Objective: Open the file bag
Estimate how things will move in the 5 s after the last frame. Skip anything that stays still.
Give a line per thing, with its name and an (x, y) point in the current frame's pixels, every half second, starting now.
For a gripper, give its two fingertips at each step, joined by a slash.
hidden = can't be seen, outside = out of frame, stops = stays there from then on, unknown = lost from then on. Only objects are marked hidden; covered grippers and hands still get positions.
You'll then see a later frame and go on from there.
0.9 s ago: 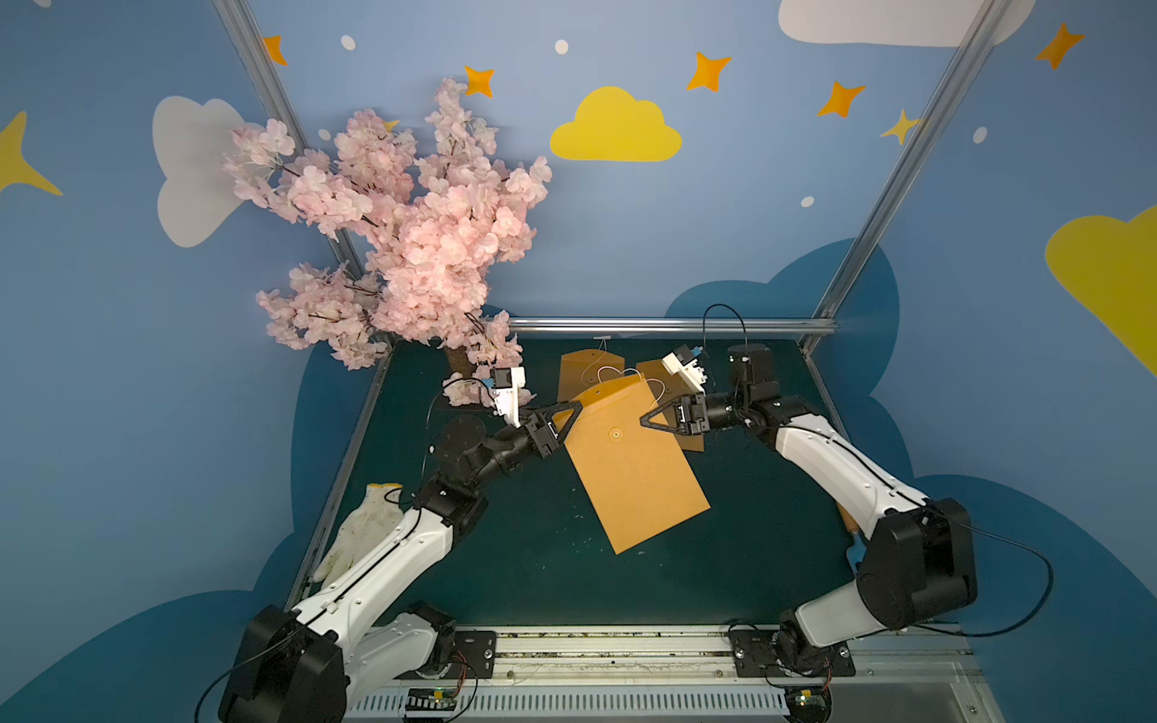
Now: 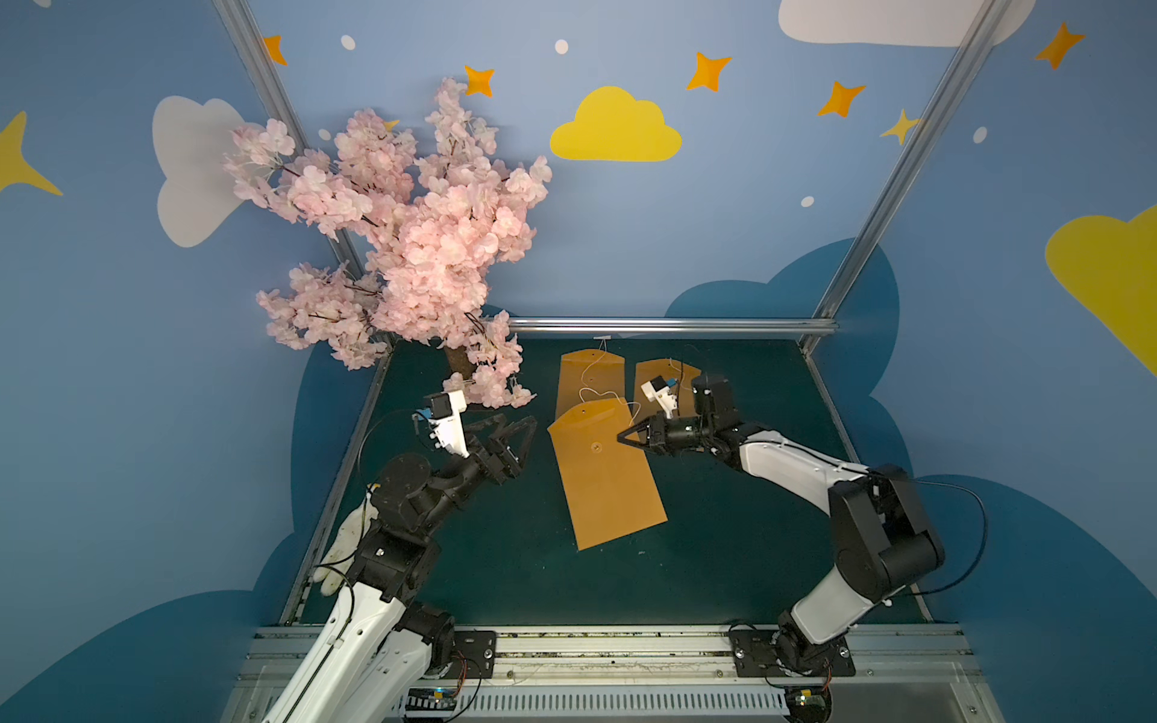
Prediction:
brown paper file bag: (606, 472) (580, 486) (569, 487) (567, 490) (564, 497) stops
left gripper: (535, 419)/(506, 416) (526, 427)/(494, 425) (524, 430)/(490, 427) (525, 430)/(490, 428) (525, 430)/(491, 428) (522, 431)/(487, 429) (518, 433)/(481, 432) (507, 440)/(471, 444) (498, 454)/(491, 454) stops
right gripper: (616, 437)/(618, 439) (595, 455)/(597, 459) (589, 461)/(591, 463) (587, 465)/(589, 468) (586, 471)/(588, 475) (591, 471)/(593, 475) (602, 475)/(606, 479) (633, 461)/(639, 469) (701, 444)/(705, 461) (732, 454)/(729, 472) (740, 455)/(736, 471)

